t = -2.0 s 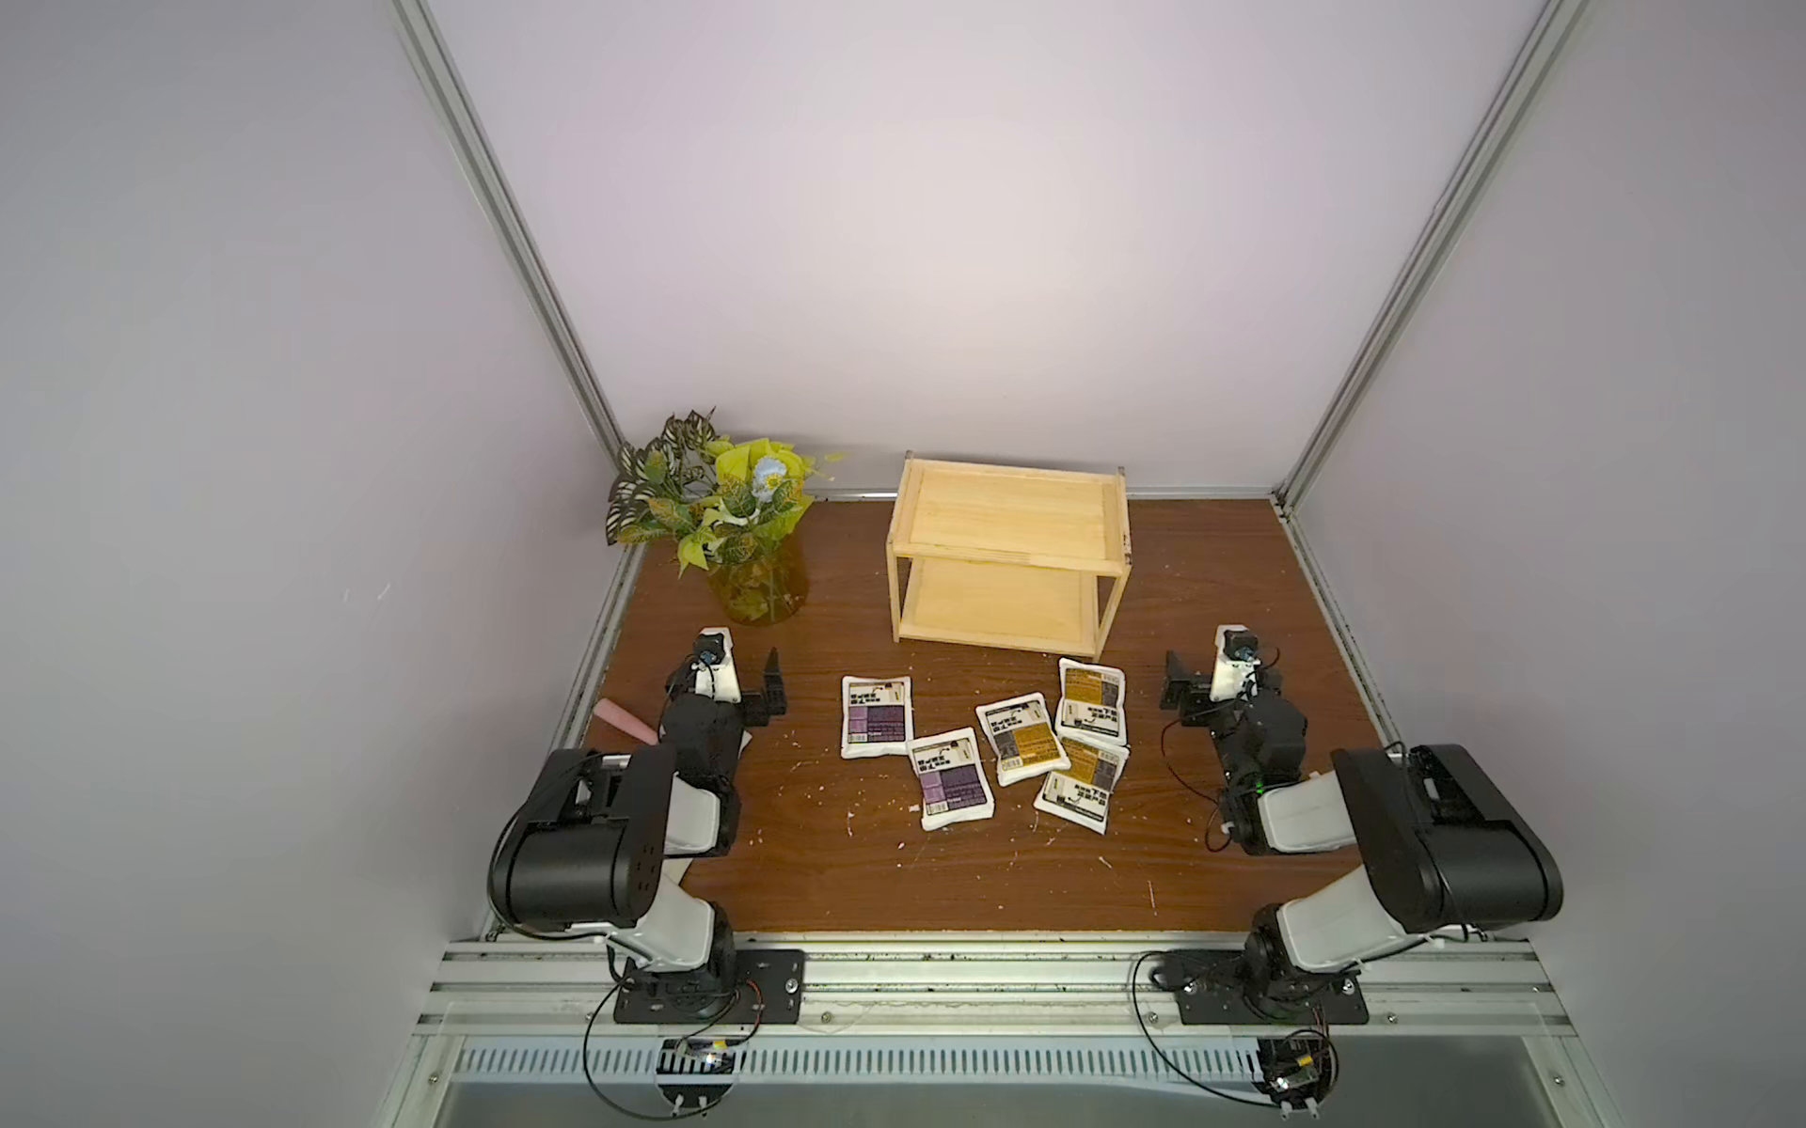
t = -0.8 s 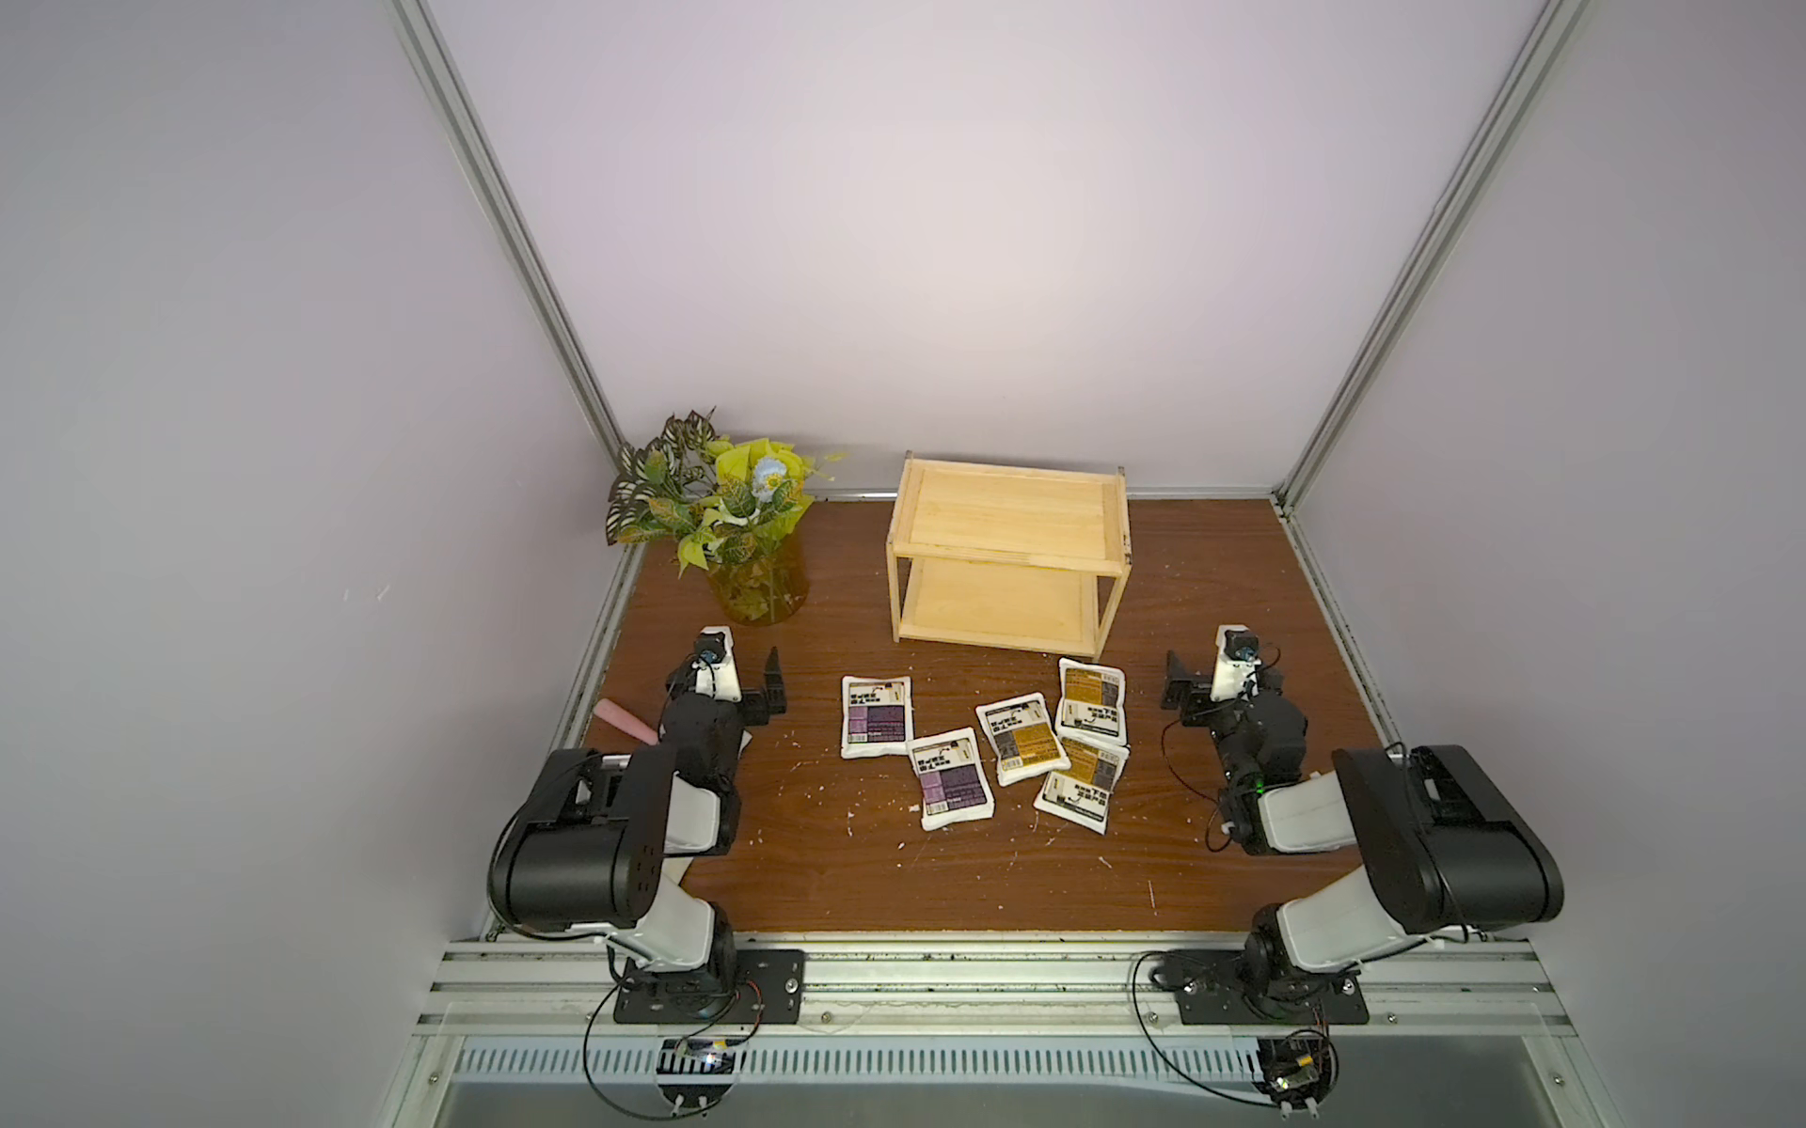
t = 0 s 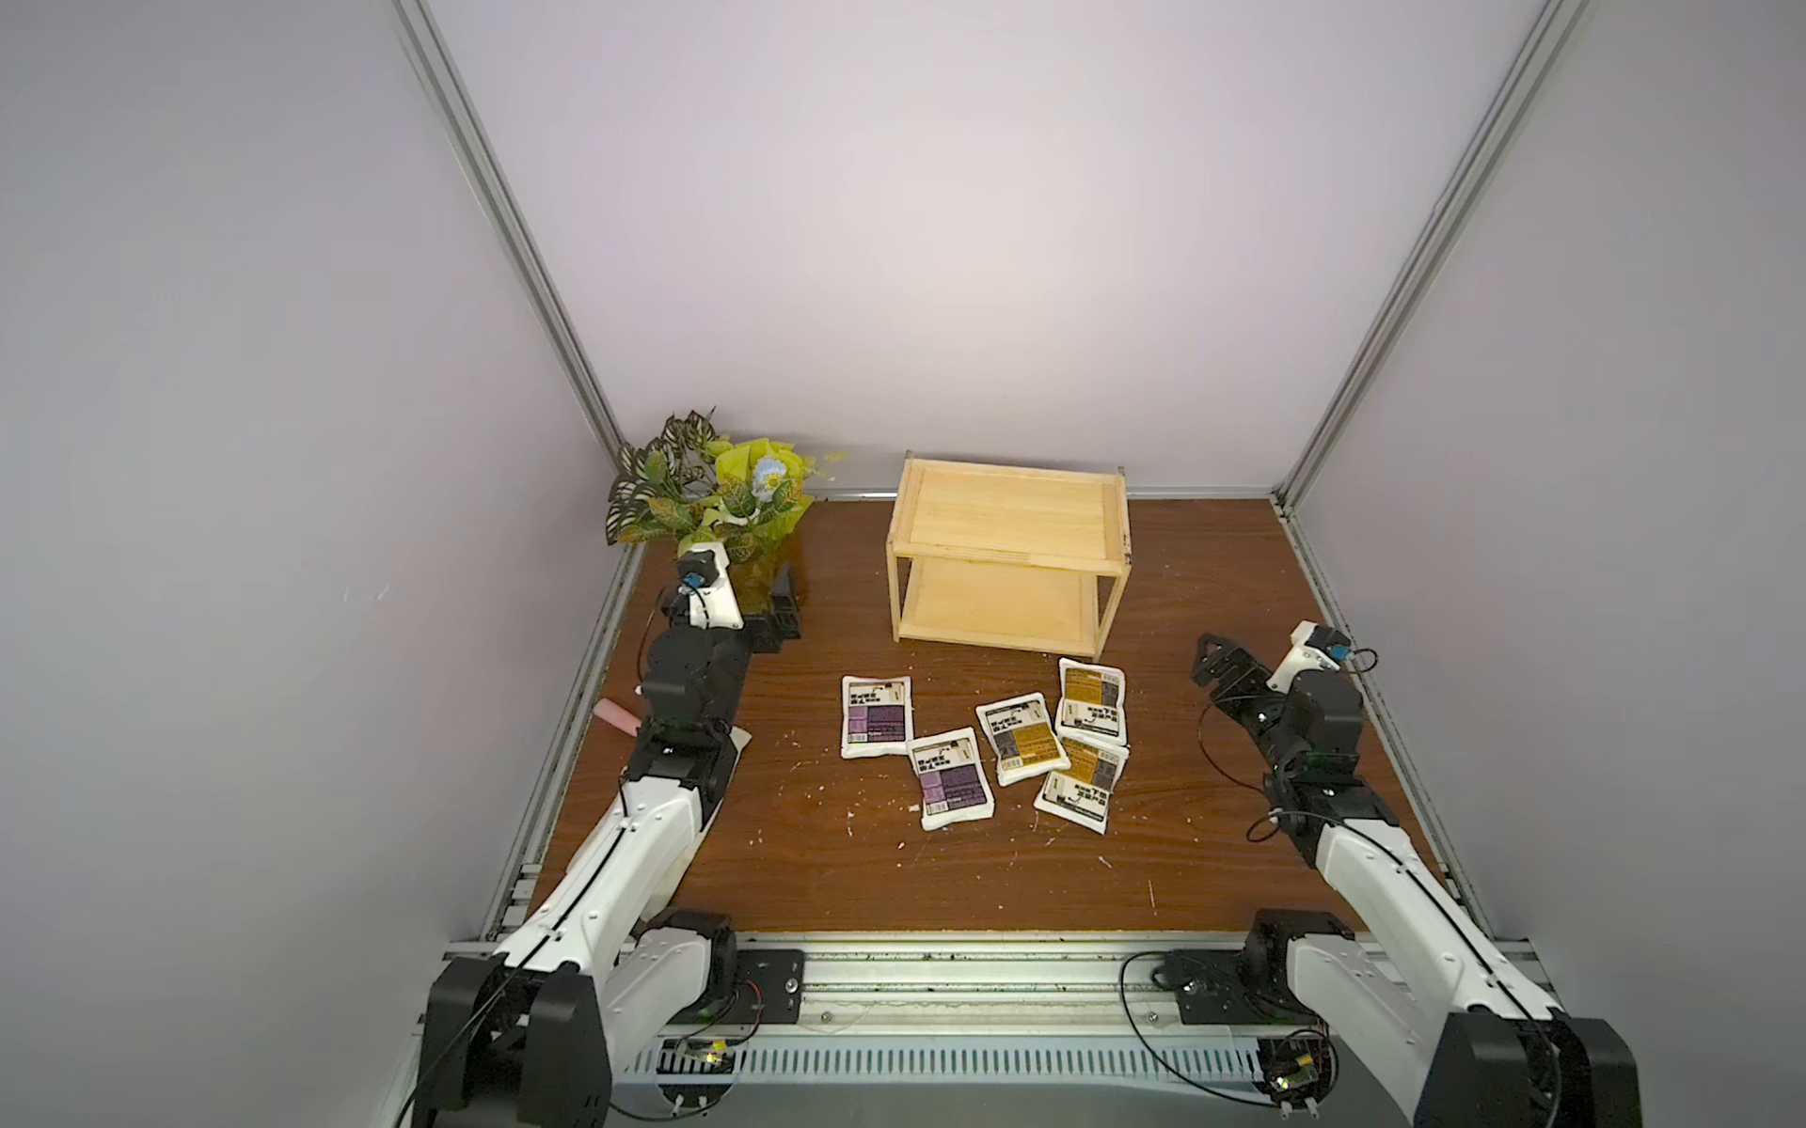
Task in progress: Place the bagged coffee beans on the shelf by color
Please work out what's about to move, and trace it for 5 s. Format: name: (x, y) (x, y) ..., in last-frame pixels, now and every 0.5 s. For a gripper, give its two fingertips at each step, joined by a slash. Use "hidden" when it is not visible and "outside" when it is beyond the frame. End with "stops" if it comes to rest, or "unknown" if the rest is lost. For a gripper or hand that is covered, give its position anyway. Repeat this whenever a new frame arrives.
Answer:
yellow coffee bag: (1021, 739) (1021, 739) (1021, 739) (1021, 739) (1016, 736) (1005, 736) (1001, 736) (999, 738) (1003, 726) (1000, 675) (991, 611)
robot's left gripper: (714, 568)/(791, 566) (861, 642)/(925, 648) (898, 664)/(956, 659) (917, 673)/(974, 668) (923, 692)/(979, 685) (928, 697)/(983, 690) (933, 701)/(987, 694) (937, 700)/(991, 695) (940, 696)/(994, 691) (943, 651)/(1000, 650) (902, 575)/(959, 565)
robot's right gripper: (1200, 638)/(1249, 675) (1096, 694)/(1135, 725) (1040, 720)/(1078, 745) (1022, 726)/(1061, 749) (1014, 731)/(1042, 747) (1011, 733)/(1031, 746) (1015, 744)/(1026, 751) (1019, 749)/(1020, 750) (1025, 737)/(1026, 737) (1026, 691)/(1027, 691) (1017, 623)/(1018, 624)

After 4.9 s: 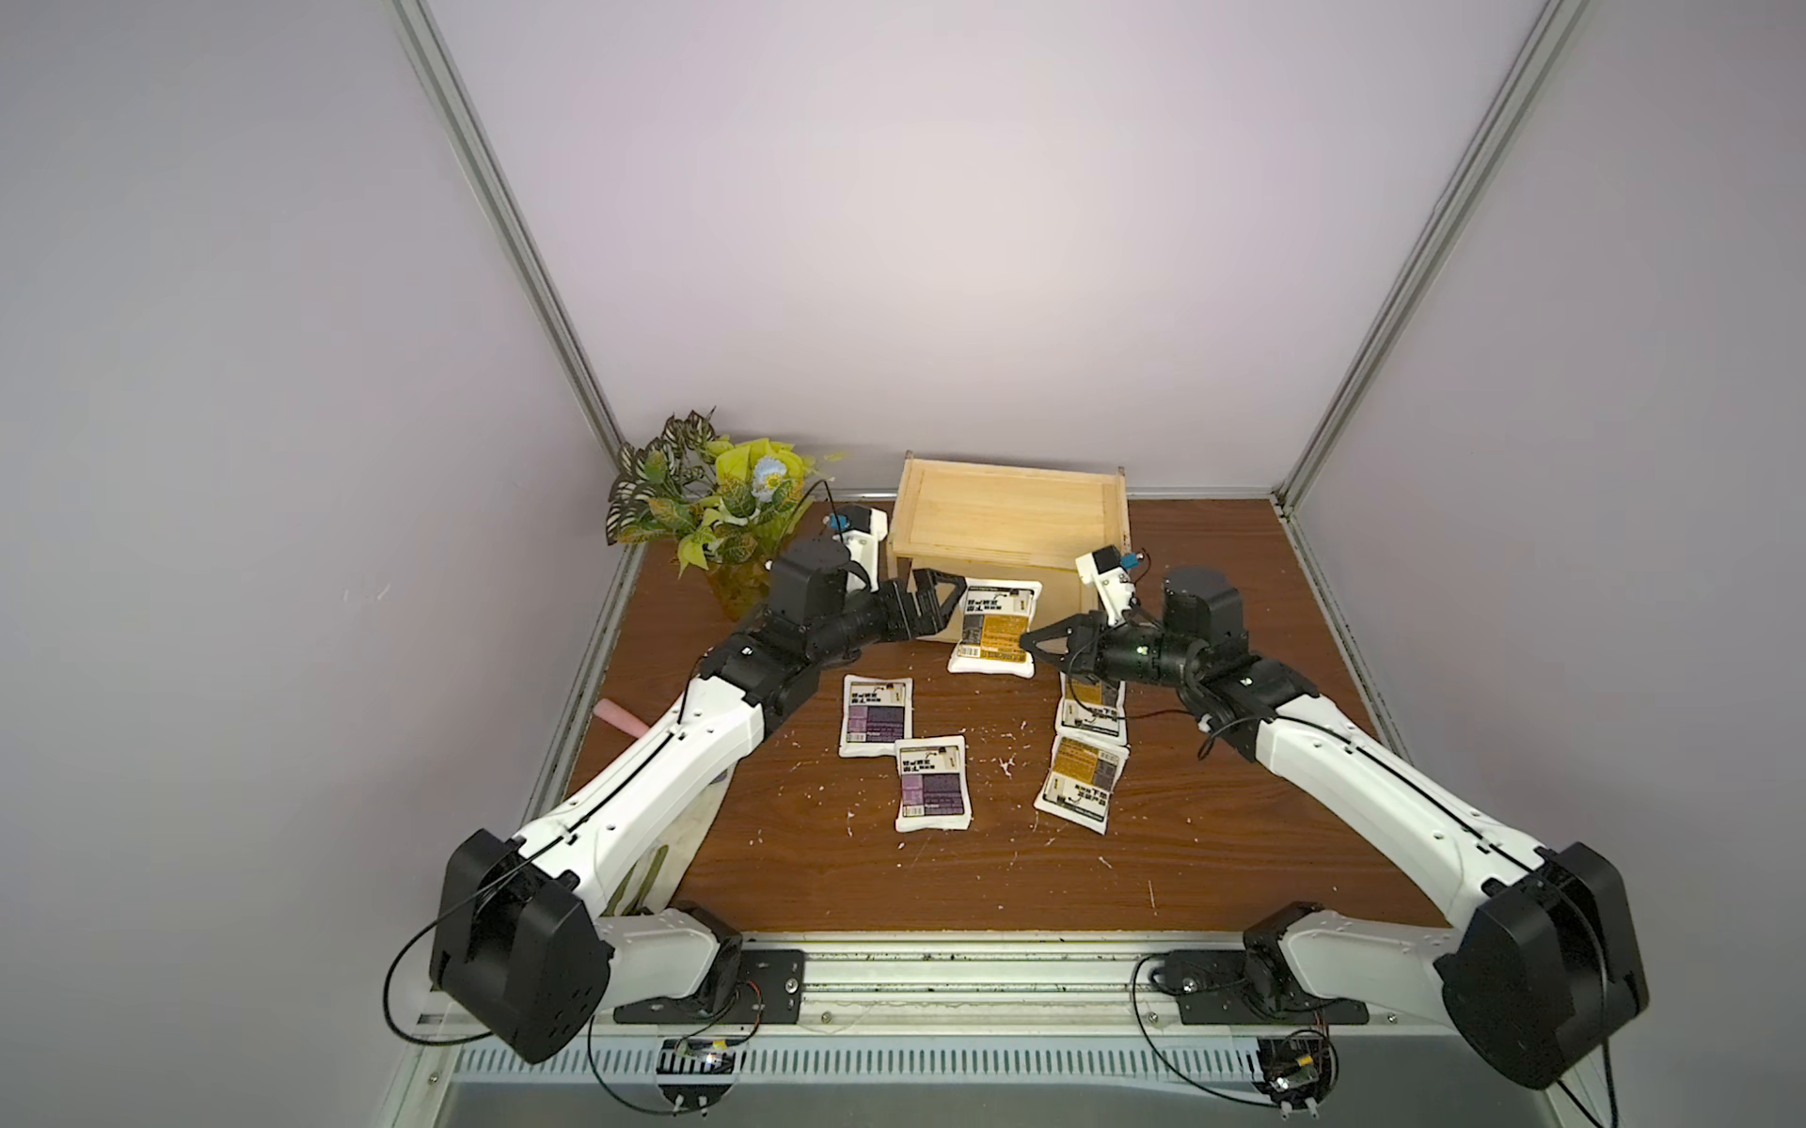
yellow coffee bag: (996, 626) (968, 553) (952, 513) (947, 499) stops
robot's left gripper: (909, 593)/(965, 585) (857, 530)/(912, 510) (843, 512)/(899, 491) (850, 529)/(904, 508) (853, 530)/(907, 510) (853, 529)/(907, 509) (856, 529)/(910, 509) (899, 546)/(956, 537) (946, 643)/(1005, 651) (964, 686)/(1022, 702) (970, 693)/(1027, 711)
robot's right gripper: (1021, 640)/(1021, 641) (995, 569)/(996, 569) (975, 520)/(976, 521) (966, 507)/(966, 507) (961, 504)/(962, 505) (952, 488)/(965, 499) (963, 497)/(988, 512) (1008, 519)/(1032, 531) (1064, 705)/(1090, 717) (1087, 797)/(1117, 813) (1093, 788)/(1123, 806)

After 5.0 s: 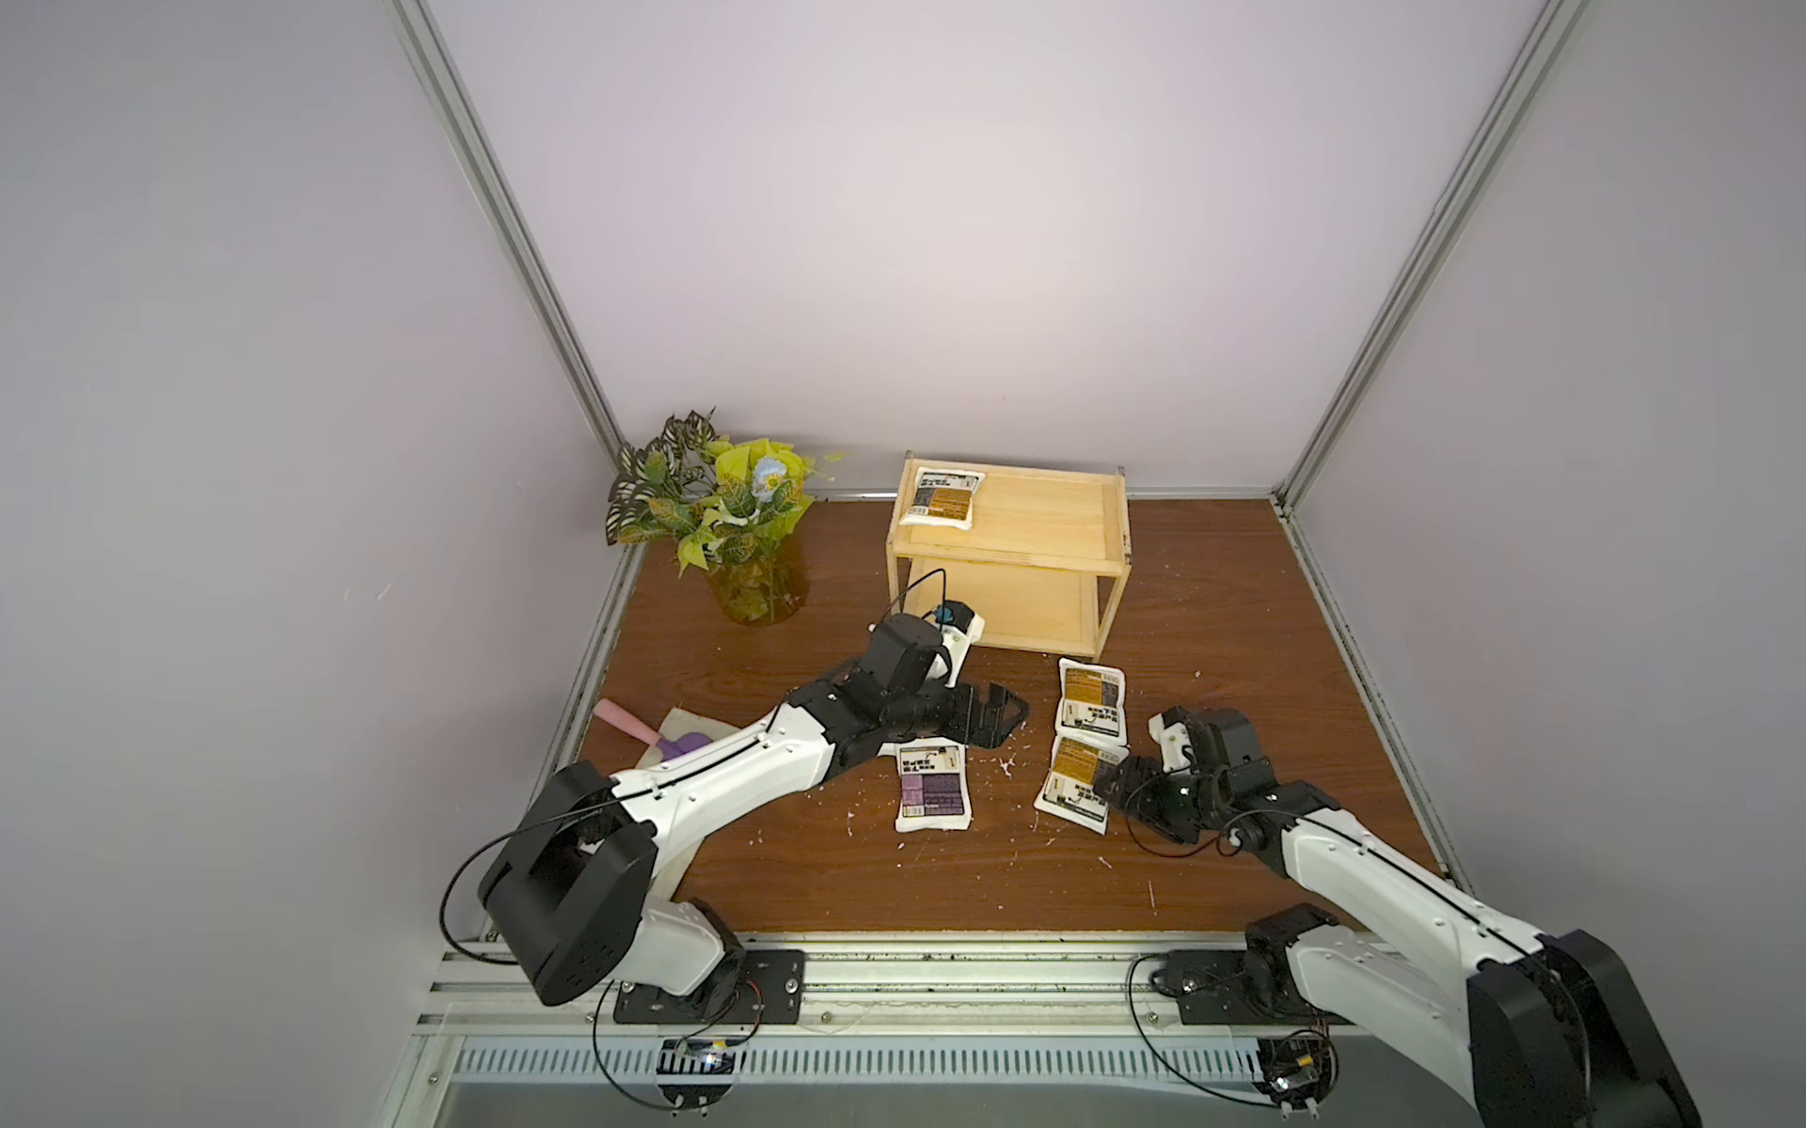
yellow coffee bag: (1081, 784) (1067, 773) (1044, 761) (1041, 761) (1041, 759) (1043, 767) (1045, 776) (1047, 784) (1037, 734) (1014, 641) (1022, 546)
robot's left gripper: (970, 693)/(1027, 711) (977, 701)/(1032, 718) (985, 728)/(1038, 746) (993, 743)/(1044, 761) (1007, 756)/(1052, 771) (1013, 763)/(1056, 776) (1015, 764)/(1057, 776) (996, 706)/(1043, 721) (954, 589)/(1013, 606) (864, 498)/(928, 492) (883, 511)/(944, 505)
robot's right gripper: (1093, 788)/(1123, 806) (1072, 770)/(1096, 786) (1054, 759)/(1076, 773) (1054, 768)/(1076, 781) (1055, 762)/(1073, 776) (1052, 764)/(1064, 774) (1061, 782)/(1062, 783) (1071, 790)/(1072, 791) (1063, 742)/(1063, 743) (1044, 648)/(1045, 649) (1047, 538)/(1047, 538)

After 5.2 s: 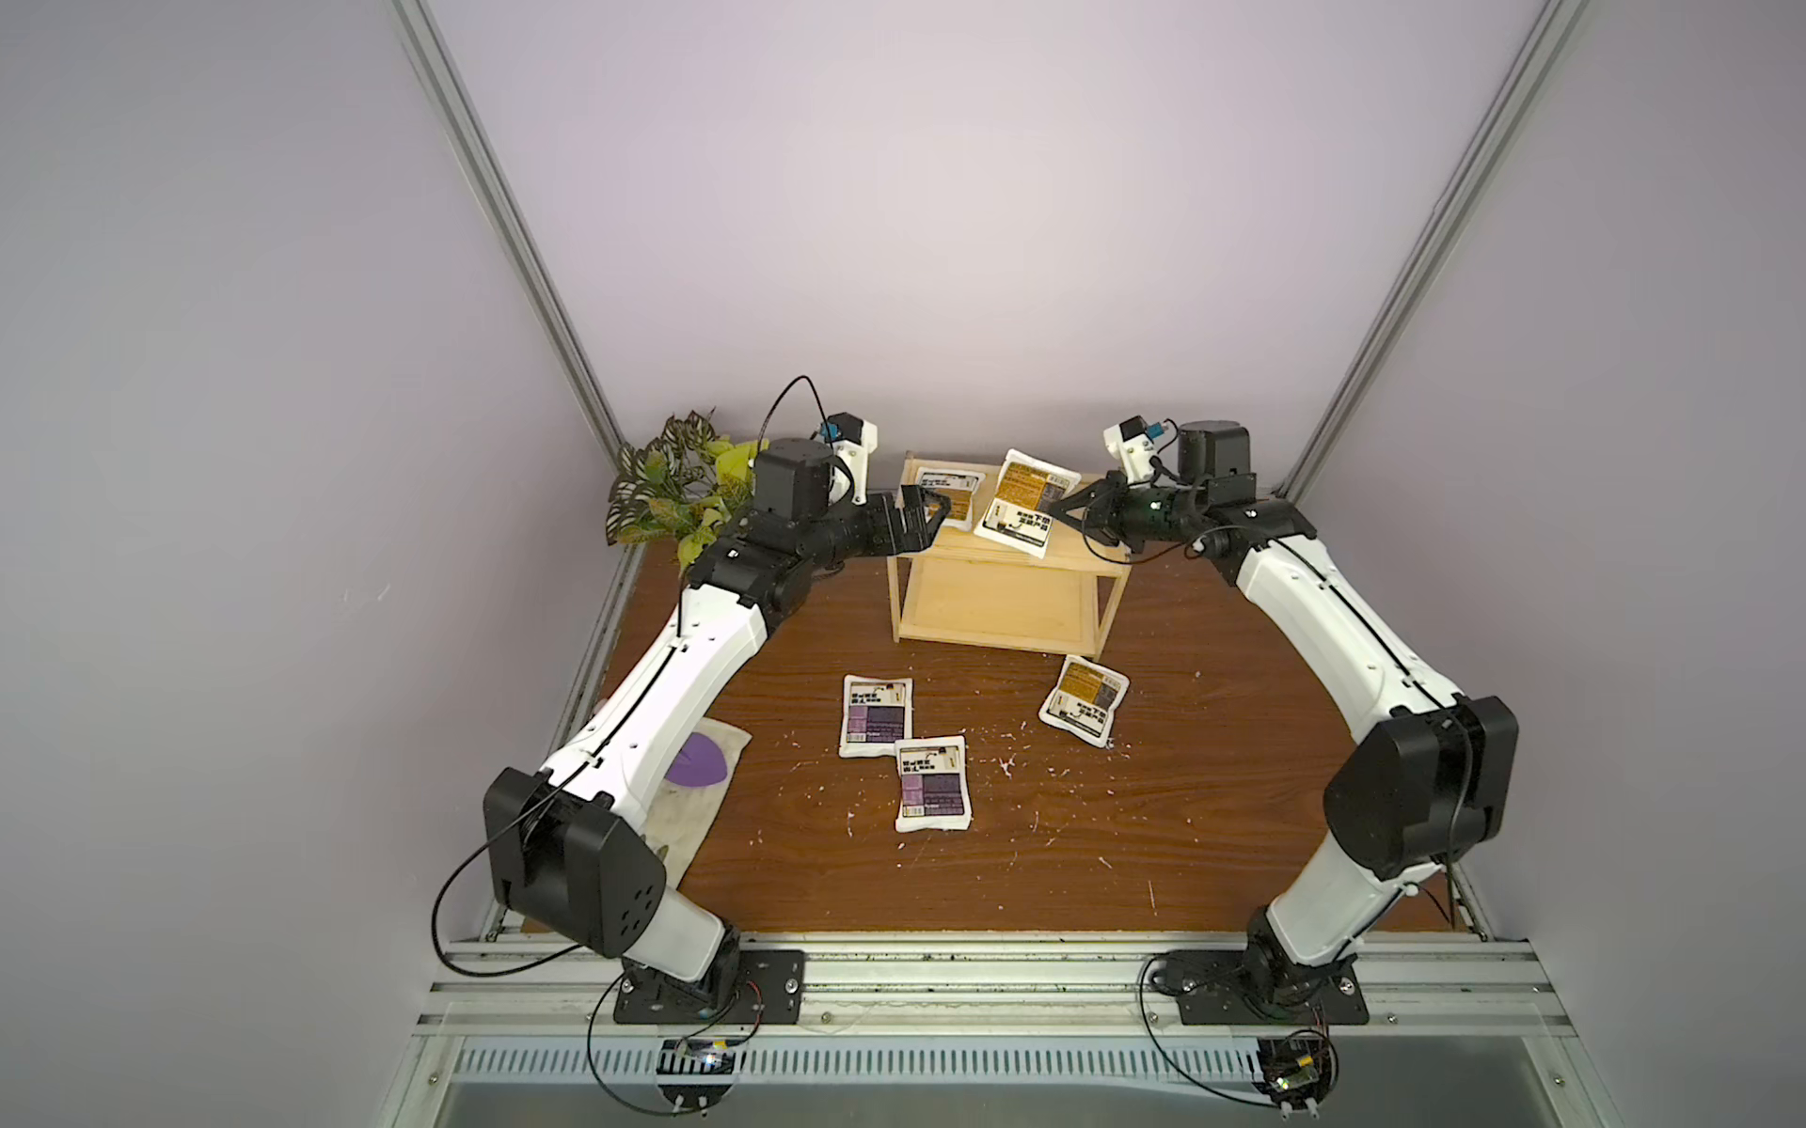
robot's left gripper: (886, 508)/(946, 503) (889, 509)/(949, 504) (890, 518)/(949, 513) (892, 519)/(950, 514) (894, 518)/(951, 512) (896, 517)/(953, 511) (900, 522)/(956, 517) (904, 521)/(961, 516) (908, 521)/(965, 517) (912, 522)/(968, 519) (925, 529)/(983, 530)

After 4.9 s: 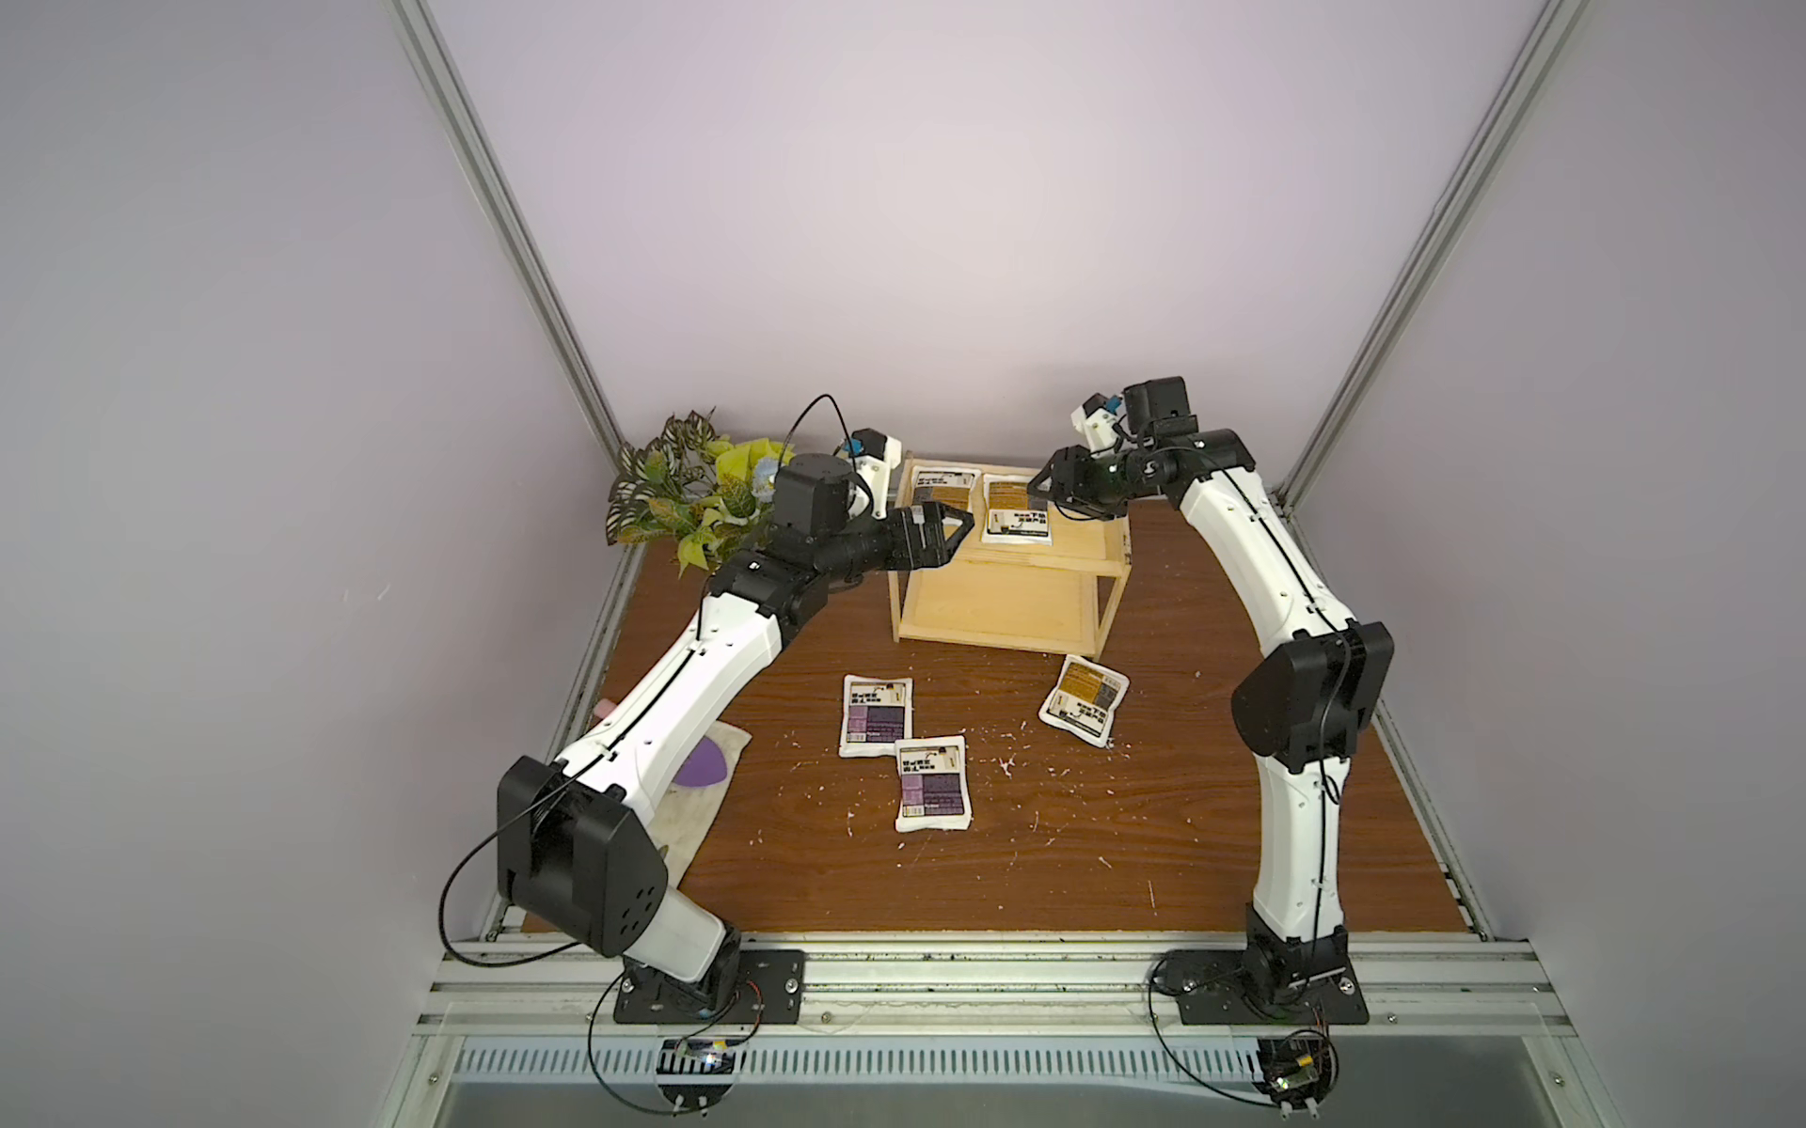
yellow coffee bag: (1084, 699) (1084, 699) (1084, 699) (1084, 699) (1086, 699) (1085, 705) (1084, 713) (1086, 707) (1086, 632) (1095, 536) (1106, 502)
robot's left gripper: (916, 524)/(972, 521) (953, 594)/(1012, 611) (964, 684)/(1021, 708) (991, 681)/(1044, 704) (999, 679)/(1051, 702) (1003, 675)/(1055, 699) (1007, 668)/(1060, 691) (1005, 680)/(1058, 700) (1003, 612)/(1055, 627) (997, 536)/(1053, 546) (989, 539)/(1046, 547)
robot's right gripper: (1029, 484)/(1056, 495) (1111, 555)/(1139, 567) (1112, 739)/(1136, 759) (1108, 712)/(1130, 732) (1103, 695)/(1121, 713) (1107, 709)/(1108, 710) (1114, 712)/(1115, 712) (1117, 705)/(1117, 705) (1124, 626)/(1124, 626) (1132, 531)/(1132, 531) (1140, 496)/(1140, 496)

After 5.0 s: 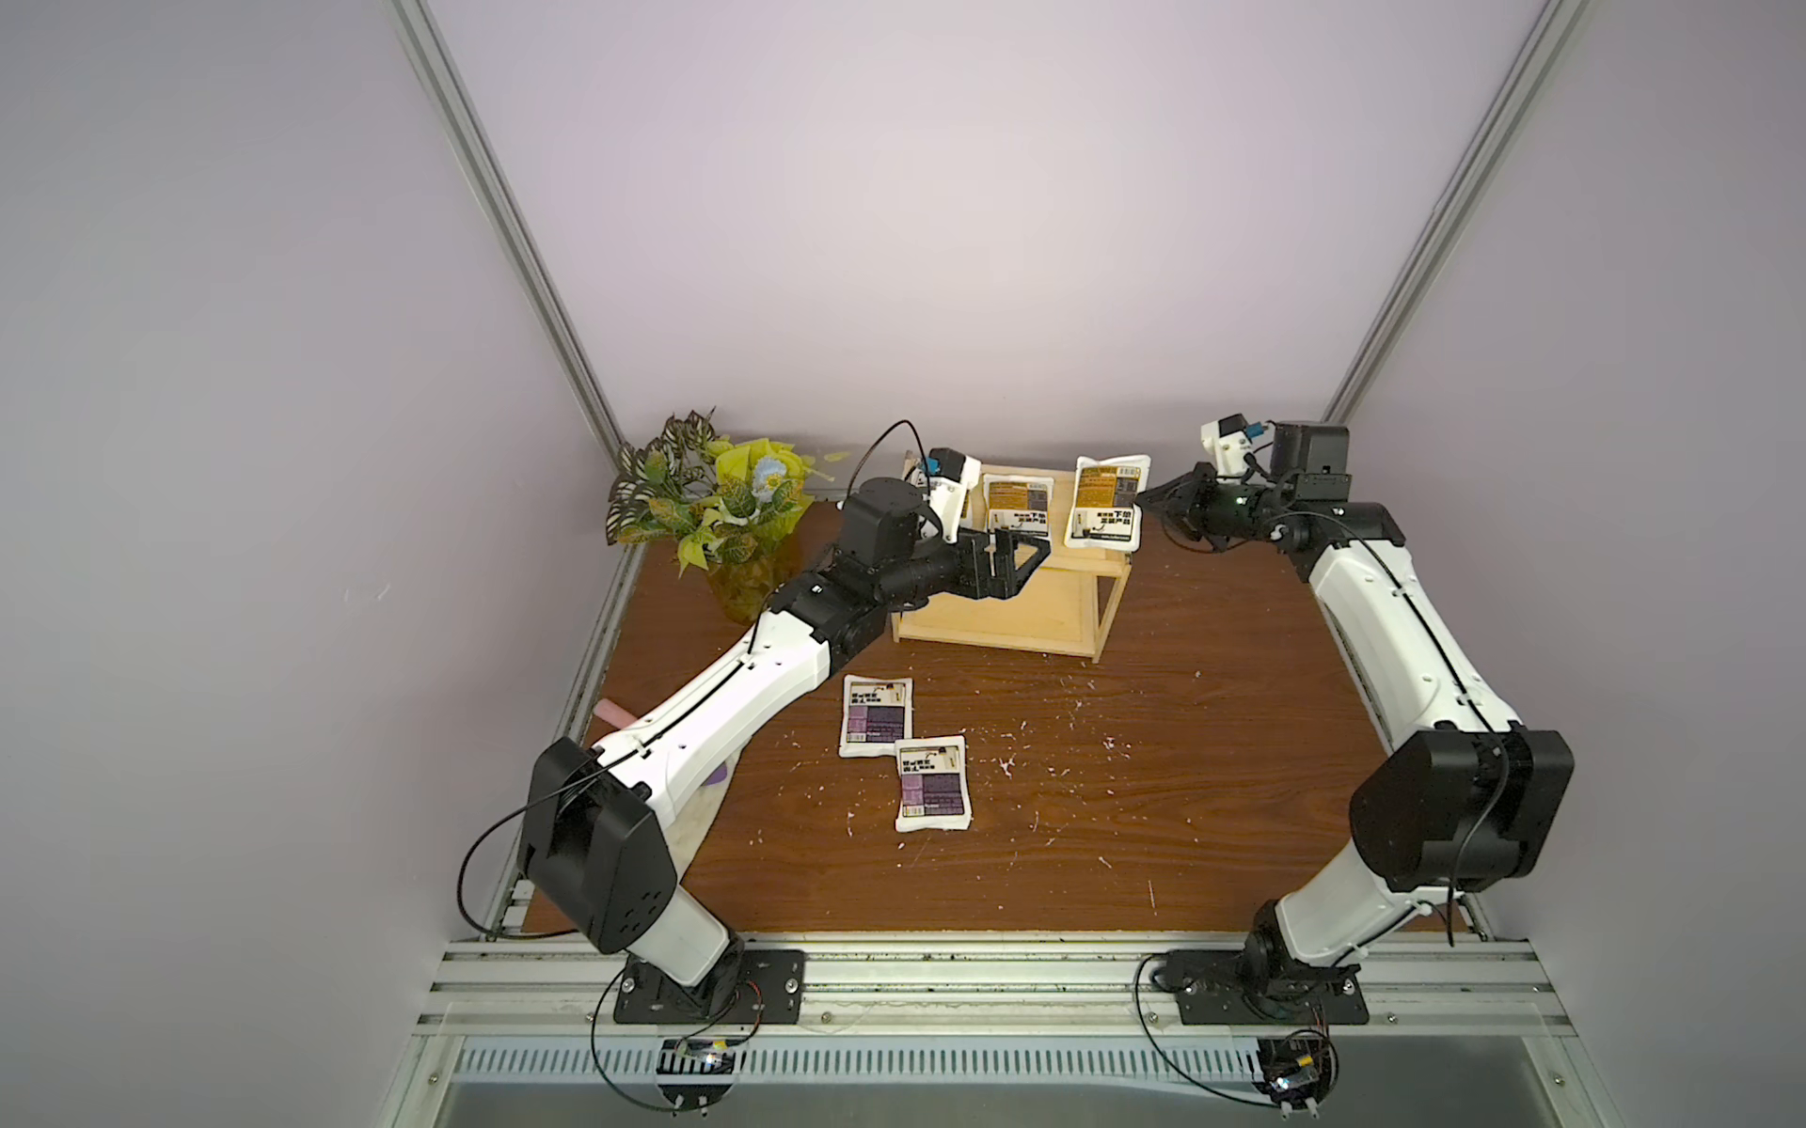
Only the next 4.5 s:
robot's left gripper: (989, 539)/(1046, 547) (990, 539)/(1047, 547) (990, 540)/(1046, 548) (991, 539)/(1047, 548) (991, 539)/(1047, 547) (986, 532)/(1043, 540) (918, 573)/(983, 578) (866, 684)/(930, 682) (858, 736)/(920, 729) (864, 764)/(924, 758)
robot's right gripper: (1140, 496)/(1140, 496) (1131, 504)/(1132, 505) (1124, 495)/(1136, 507) (1123, 483)/(1136, 496) (1102, 488)/(1115, 500) (1103, 480)/(1116, 493) (1075, 542)/(1090, 550) (1015, 705)/(1034, 711) (983, 769)/(1006, 773) (965, 783)/(988, 786)

